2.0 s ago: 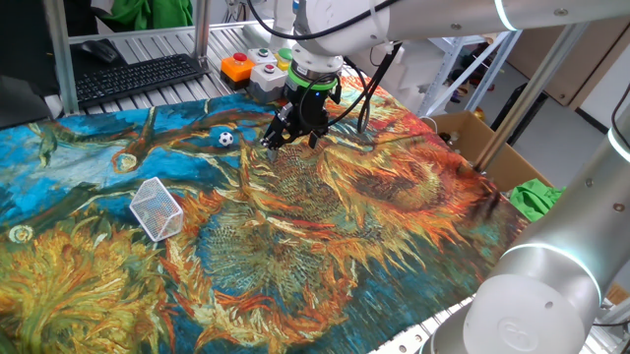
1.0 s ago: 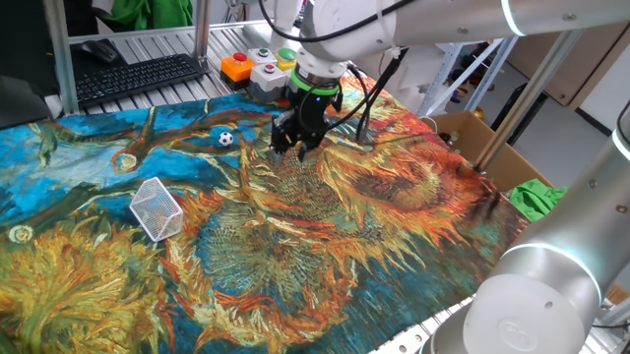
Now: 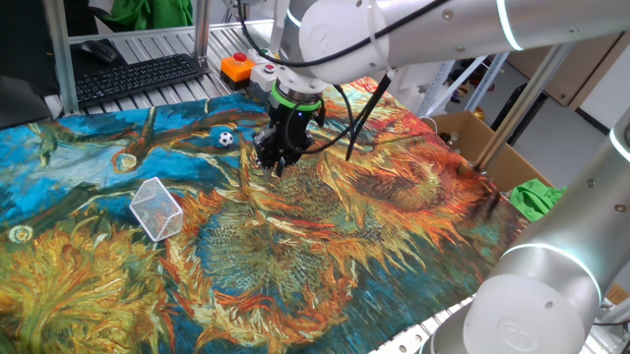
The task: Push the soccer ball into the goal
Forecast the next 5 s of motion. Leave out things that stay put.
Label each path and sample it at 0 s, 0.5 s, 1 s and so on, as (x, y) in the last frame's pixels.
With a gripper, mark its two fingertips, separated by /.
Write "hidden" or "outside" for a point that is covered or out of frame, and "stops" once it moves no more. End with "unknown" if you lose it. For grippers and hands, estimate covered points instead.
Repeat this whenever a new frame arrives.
gripper: (269, 177)/(277, 175) (270, 178)/(275, 177) (272, 177)/(272, 177) (268, 161)/(268, 161) (259, 146)/(259, 146) (252, 135)/(252, 135) (252, 128)/(252, 128) stops

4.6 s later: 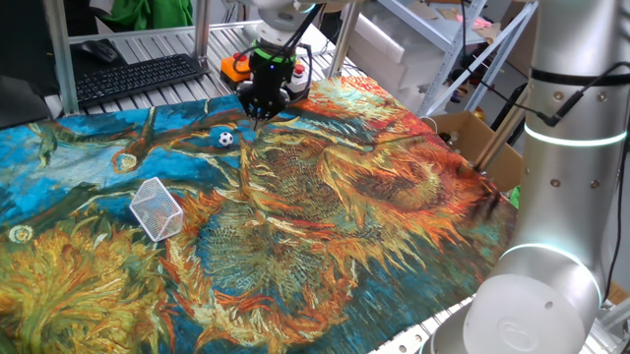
gripper: (253, 129)/(253, 129) (253, 129)/(253, 129) (251, 129)/(251, 129) (229, 123)/(229, 123) (222, 117)/(222, 117) (216, 114)/(216, 114) (216, 118)/(216, 118) (216, 121)/(216, 121) (219, 123)/(219, 123) (223, 129)/(223, 129) (223, 135)/(223, 135)

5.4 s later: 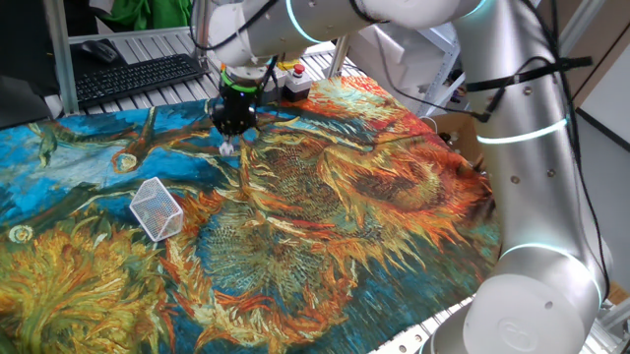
small soccer ball: (226, 148) (229, 170) (234, 185) (235, 190) (236, 194) stops
gripper: (227, 143)/(227, 143) (228, 152)/(228, 152) (229, 158)/(229, 158) (235, 165)/(235, 165) (243, 172)/(243, 172) (248, 181)/(248, 181) (250, 191)/(250, 191) (250, 190)/(250, 190) (249, 187)/(249, 187) (252, 171)/(252, 171) (254, 169)/(254, 169)

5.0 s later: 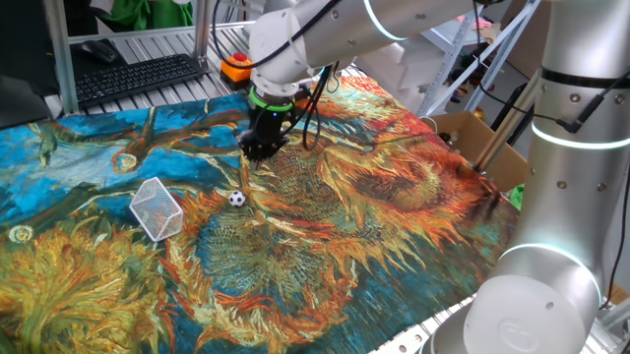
gripper: (254, 169)/(254, 169) (253, 172)/(253, 172) (253, 172)/(253, 172) (253, 172)/(253, 172) (253, 172)/(253, 172) (253, 172)/(253, 172) (253, 175)/(253, 175) (250, 184)/(250, 184) (248, 189)/(248, 189) (247, 192)/(247, 192) (245, 198)/(245, 198)

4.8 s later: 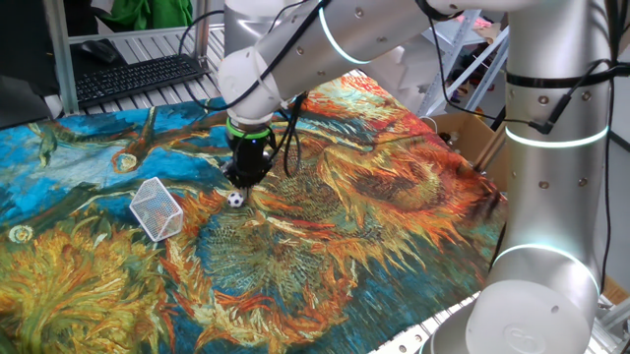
small soccer ball: (235, 200) (227, 205) (222, 209) (215, 208) (208, 207) (202, 206) (202, 206) (202, 206) (200, 204) (198, 201) (196, 199)
gripper: (246, 196)/(246, 196) (241, 203)/(241, 203) (238, 207)/(238, 207) (230, 211)/(230, 211) (224, 210)/(224, 210) (223, 209)/(223, 209) (224, 209)/(224, 209) (224, 209)/(224, 209) (223, 209)/(223, 209) (215, 213)/(215, 213) (202, 216)/(202, 216)

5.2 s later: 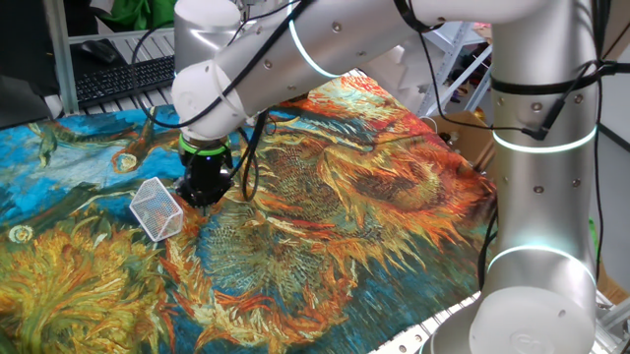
small soccer ball: (196, 199) (197, 199) (198, 199) (198, 199) (198, 199) (182, 204) (166, 209) (154, 213) stops
gripper: (203, 216)/(203, 216) (212, 211)/(212, 211) (225, 202)/(225, 202) (224, 194)/(224, 194) (214, 197)/(214, 197) (195, 206)/(195, 206) (198, 203)/(198, 203) (210, 198)/(210, 198) (227, 186)/(227, 186) (231, 177)/(231, 177) (233, 173)/(233, 173)

